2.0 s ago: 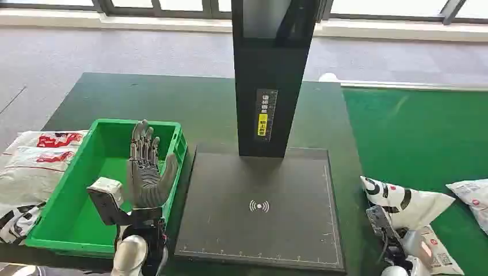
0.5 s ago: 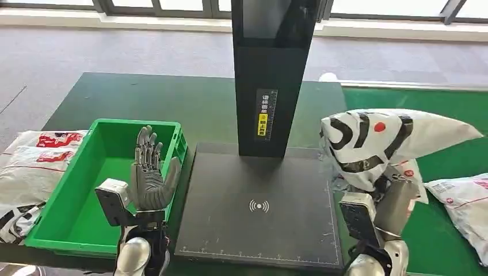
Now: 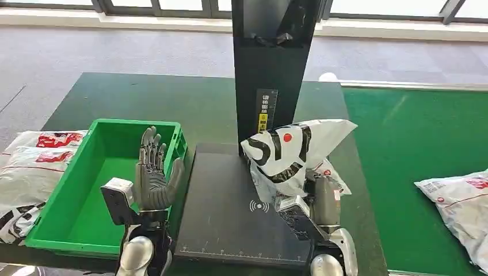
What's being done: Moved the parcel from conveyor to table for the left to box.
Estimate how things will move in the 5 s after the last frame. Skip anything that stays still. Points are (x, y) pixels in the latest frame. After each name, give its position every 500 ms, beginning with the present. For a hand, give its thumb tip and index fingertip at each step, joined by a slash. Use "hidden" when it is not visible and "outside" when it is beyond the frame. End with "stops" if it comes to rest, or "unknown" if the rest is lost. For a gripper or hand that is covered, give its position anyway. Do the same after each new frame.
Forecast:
white plastic parcel with black and red print: (296, 159) (284, 161) (281, 162) (280, 165) (283, 163) (287, 162) (287, 162) (286, 163) (283, 165) (279, 167) (279, 175)
white plastic parcel with black and red print: (466, 217) (459, 218) (453, 219) (447, 219) (441, 220) (434, 220) (427, 220) (421, 219) (417, 219) (414, 219) (412, 220)
right robot hand: (300, 186)/(310, 170) (292, 188)/(300, 172) (291, 188)/(297, 171) (280, 182)/(307, 149) (284, 179)/(309, 146) (288, 177)/(311, 148) (288, 177)/(311, 148) (287, 177)/(310, 150) (283, 179)/(304, 154) (279, 180)/(298, 156) (282, 178)/(296, 153)

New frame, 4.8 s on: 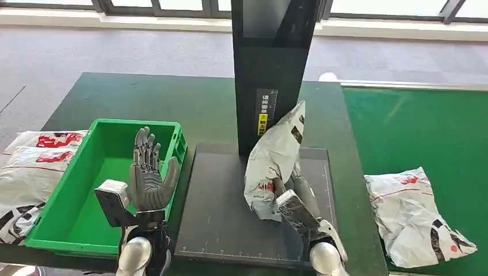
white plastic parcel with black and red print: (276, 168) (282, 186) (285, 189) (286, 190) (287, 191) (287, 191) (287, 191) (287, 191) (280, 205) (274, 215) (266, 207)
left robot hand: (173, 159)/(146, 128) (174, 159)/(148, 129) (177, 159)/(150, 128) (188, 158)/(160, 122) (233, 155)/(219, 113) (276, 159)/(284, 120) (278, 168)/(291, 130) (281, 188)/(295, 156) (276, 194)/(291, 177) (272, 200)/(286, 194) (260, 193)/(269, 185)
right robot hand: (277, 180)/(294, 158) (289, 175)/(299, 146) (300, 173)/(314, 141) (313, 170)/(333, 138) (332, 165)/(363, 137) (353, 162)/(395, 139) (365, 166)/(409, 142) (367, 168)/(413, 146) (358, 164)/(401, 141) (351, 161)/(391, 138) (353, 163)/(393, 140)

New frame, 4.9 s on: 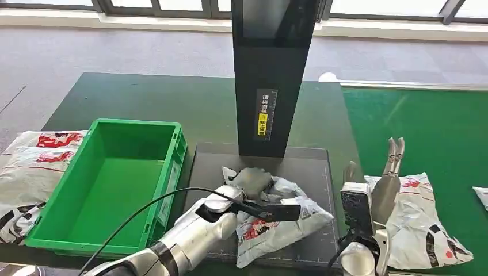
white plastic parcel with black and red print: (272, 216) (241, 171) (210, 126) (172, 129) (135, 132) (105, 134) (103, 132) (98, 128) (89, 126) (86, 125) (91, 141)
flat white parcel with red logo: (485, 200) (483, 206) (482, 212) (480, 217) (478, 222) (475, 226) (474, 227) stops
left robot hand: (267, 199)/(278, 192) (231, 168)/(233, 156) (194, 137)/(187, 120) (154, 141)/(144, 128) (114, 145)/(101, 135) (82, 149)/(65, 142) (81, 152)/(56, 144) (79, 154)/(40, 143) (78, 154)/(29, 141) (77, 154)/(21, 140) (73, 156)/(23, 133)
right robot hand: (352, 162)/(392, 140) (357, 166)/(399, 144) (362, 170)/(406, 149) (362, 172)/(406, 151) (362, 175)/(406, 153) (362, 177)/(406, 155) (361, 177)/(405, 155) stops

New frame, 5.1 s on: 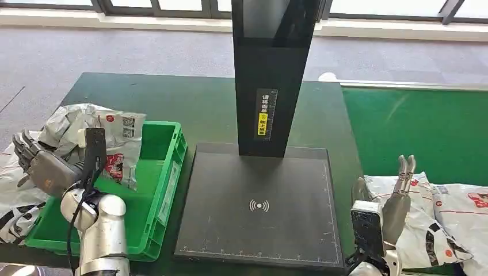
white plastic parcel with black and red print: (93, 145) (91, 148) (102, 156) (128, 168) stops
left robot hand: (72, 156)/(24, 132) (67, 156)/(14, 130) (93, 145)/(53, 122) (122, 143)/(95, 124) (102, 135)/(60, 121) (100, 127)/(61, 113) (117, 125)/(95, 105) (118, 127)/(96, 106) (117, 129)/(94, 108) stops
right robot hand: (360, 179)/(402, 157) (360, 179)/(403, 158) (367, 182)/(409, 161) (368, 183)/(409, 160) (374, 184)/(416, 162) (393, 196)/(434, 173) (416, 216)/(453, 194) (411, 224)/(444, 201) (404, 228)/(431, 205) (402, 231)/(426, 213) (402, 231)/(425, 214)

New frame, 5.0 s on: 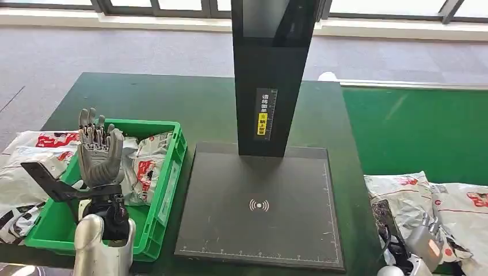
white plastic parcel with black and red print: (410, 222) (410, 220) (409, 225) (419, 197) (413, 171) (350, 156) (319, 165) (288, 173) (265, 181) (261, 191) (259, 196)
flat white parcel with red logo: (472, 228) (472, 228) (468, 228) (463, 229) (457, 230) (448, 230) (440, 231) (433, 231) (424, 231) (419, 231) (417, 231)
right robot hand: (402, 231)/(425, 214) (396, 239)/(412, 229) (396, 243)/(408, 236) (413, 227)/(428, 217) (415, 210)/(432, 197) (367, 193)/(379, 177) (333, 193)/(341, 175) (299, 193)/(302, 172) (268, 193)/(273, 163) (270, 186)/(278, 156) (285, 178)/(297, 144)

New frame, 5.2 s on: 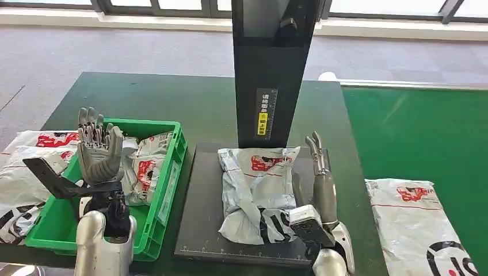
white plastic parcel with black and red print: (259, 196) (259, 196) (259, 196) (259, 196) (259, 197) (256, 207) (246, 201) (202, 156) (155, 142) (110, 147) (85, 152)
left robot hand: (116, 127)/(91, 108) (137, 127)/(106, 99) (232, 152)/(221, 107) (235, 169)/(249, 133) (247, 192)/(255, 154) (250, 197)/(258, 177) (241, 190)/(245, 177) (195, 155)/(186, 138) (140, 150)/(128, 130) (87, 156)/(74, 141) (63, 162)/(45, 148)
right robot hand: (295, 175)/(308, 138) (326, 175)/(361, 136) (364, 159)/(419, 136) (380, 162)/(431, 141) (383, 164)/(433, 144) (380, 163)/(429, 143) (380, 165)/(430, 144) (383, 170)/(434, 151) (383, 171)/(434, 153) (386, 171)/(438, 153) (388, 173)/(440, 156)

